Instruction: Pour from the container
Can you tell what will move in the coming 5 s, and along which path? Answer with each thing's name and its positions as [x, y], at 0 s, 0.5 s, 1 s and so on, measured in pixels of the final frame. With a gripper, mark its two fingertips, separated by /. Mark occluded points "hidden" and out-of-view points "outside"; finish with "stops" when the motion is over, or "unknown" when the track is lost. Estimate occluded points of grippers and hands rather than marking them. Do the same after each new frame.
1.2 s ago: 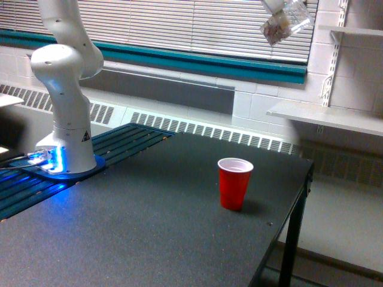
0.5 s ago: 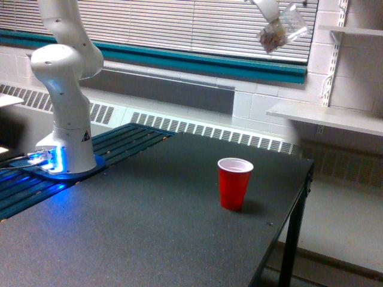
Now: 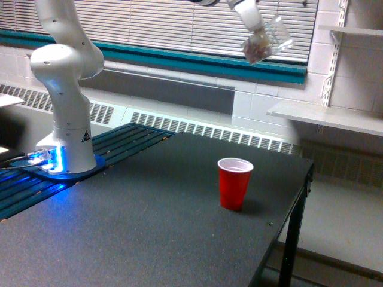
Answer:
clear plastic container: [267, 41] [250, 58] [232, 75] [216, 92] [206, 105] [205, 113] [207, 116] stops
wrapped candies: [257, 50] [238, 67] [219, 84] [203, 100] [194, 112] [194, 118] [196, 120] [197, 121] [197, 120] [198, 118] [199, 117]
gripper: [267, 46]/[267, 46] [246, 63]/[247, 63] [231, 79]/[232, 79] [211, 100]/[213, 99] [201, 112]/[202, 112] [203, 118]/[205, 117] [205, 121]/[207, 120] [206, 122]/[207, 122] [205, 121]/[207, 121] stops

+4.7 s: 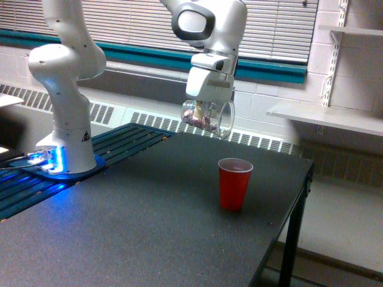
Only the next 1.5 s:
clear plastic container: [208, 117] [209, 115] [210, 112] [212, 108]
wrapped candies: [198, 118] [199, 117] [203, 116] [209, 115]
gripper: [205, 119]/[206, 119] [206, 118]/[207, 118] [206, 115]/[208, 115] [208, 109]/[209, 110]

